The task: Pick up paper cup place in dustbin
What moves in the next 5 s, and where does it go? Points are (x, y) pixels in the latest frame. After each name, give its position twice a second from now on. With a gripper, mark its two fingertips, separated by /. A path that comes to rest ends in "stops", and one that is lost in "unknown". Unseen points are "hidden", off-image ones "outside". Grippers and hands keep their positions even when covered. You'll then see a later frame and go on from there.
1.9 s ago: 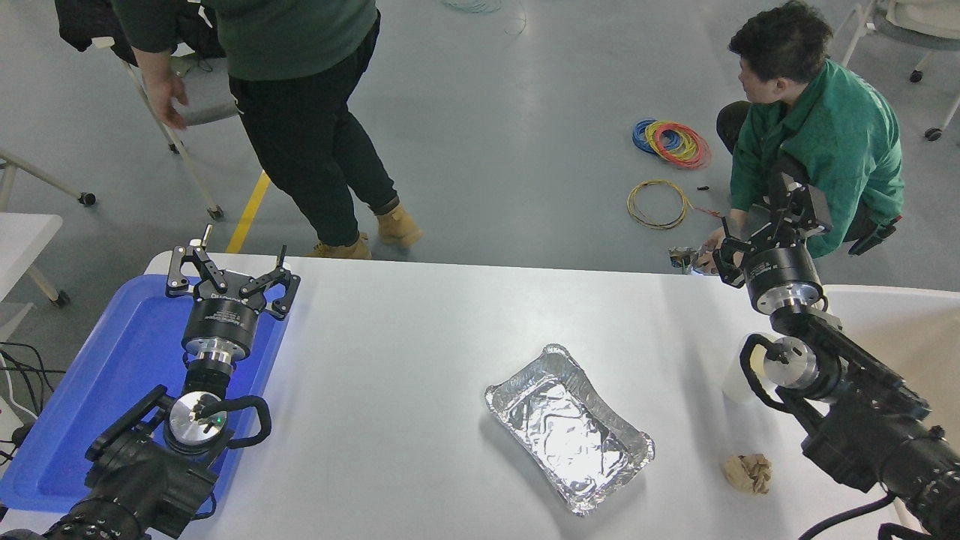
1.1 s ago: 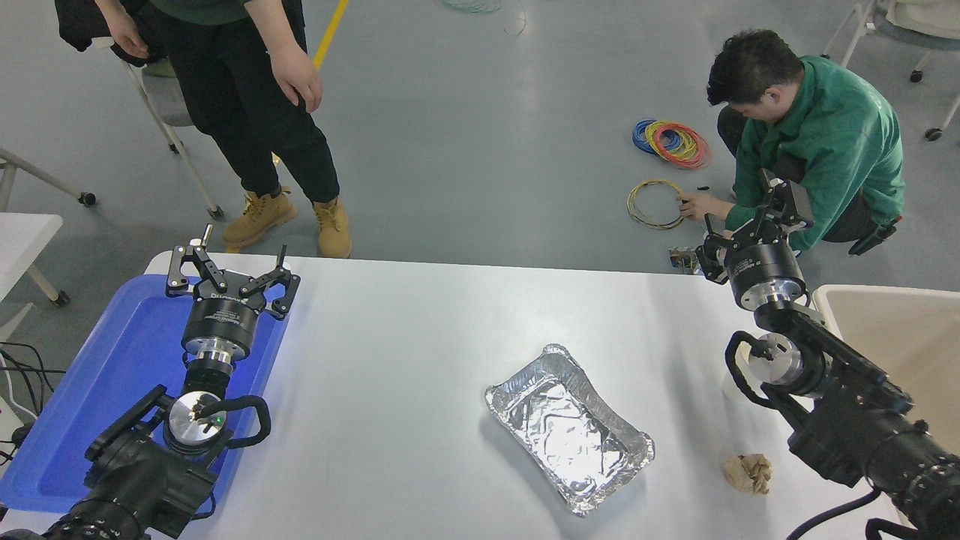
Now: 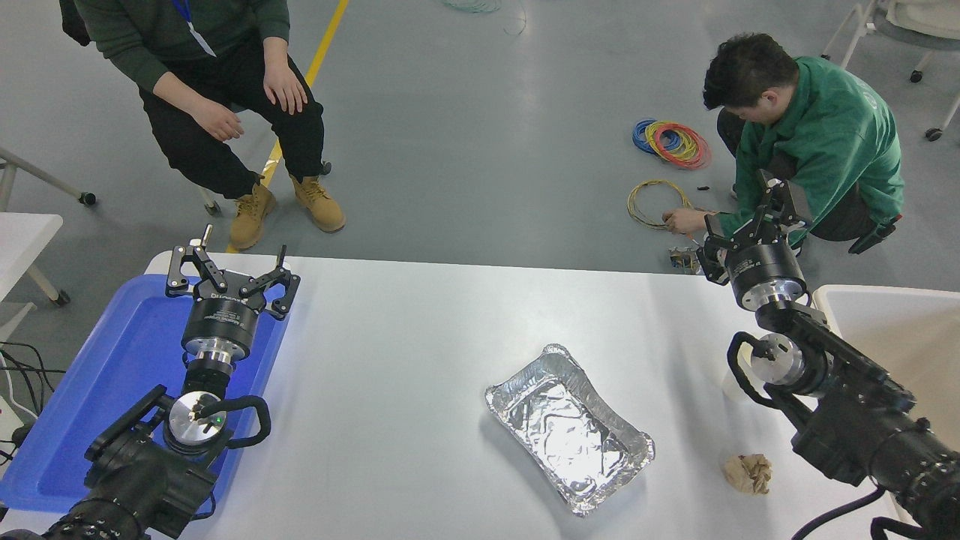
robot's right gripper: (753, 171)/(705, 212) (776, 146)/(740, 196) (772, 147)/(773, 198) (784, 188)/(828, 224) (808, 245)/(876, 264) (793, 277)/(869, 289) (758, 291)/(835, 294) (754, 315)/(830, 317) (751, 302)/(822, 315) (777, 325)/(844, 333) (772, 355)/(834, 359)

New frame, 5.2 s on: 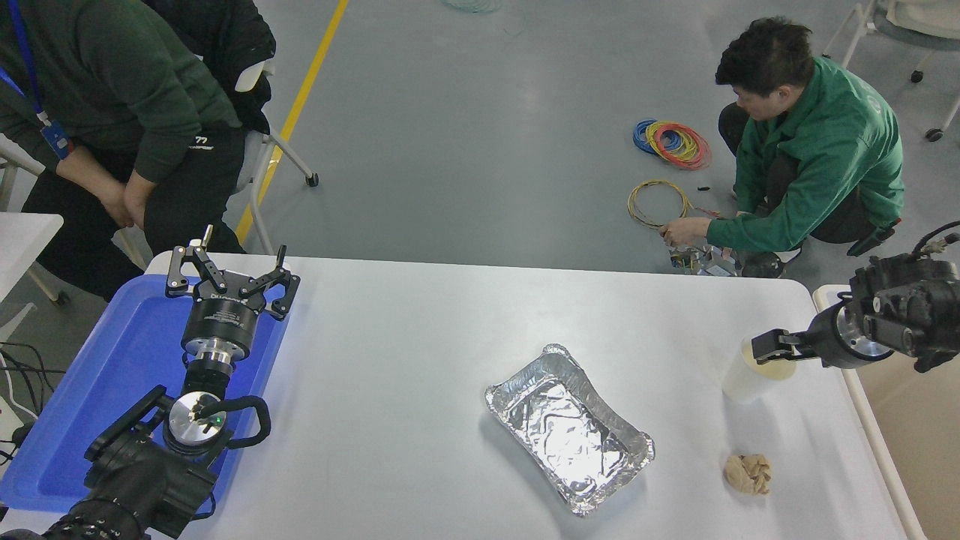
white paper cup: (759, 368) (752, 366) (761, 342) (784, 302) (826, 228) (834, 203) (878, 189) (950, 193) hidden hidden (958, 381)
robot's right gripper: (765, 366)/(819, 368) (775, 372)/(775, 372) (764, 364)/(764, 364) (794, 323)/(794, 323) (845, 243)/(845, 243) (858, 214)/(858, 214) (903, 200)/(903, 200) outside outside outside outside

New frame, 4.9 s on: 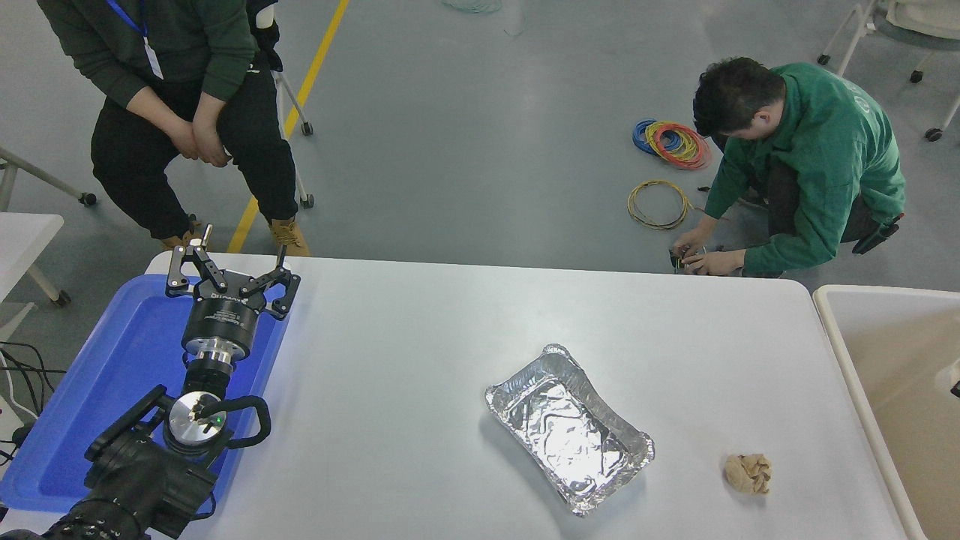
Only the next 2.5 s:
robot's right gripper: outside outside outside (890, 220)/(958, 246) (791, 198)/(857, 220) (730, 259)/(805, 265)

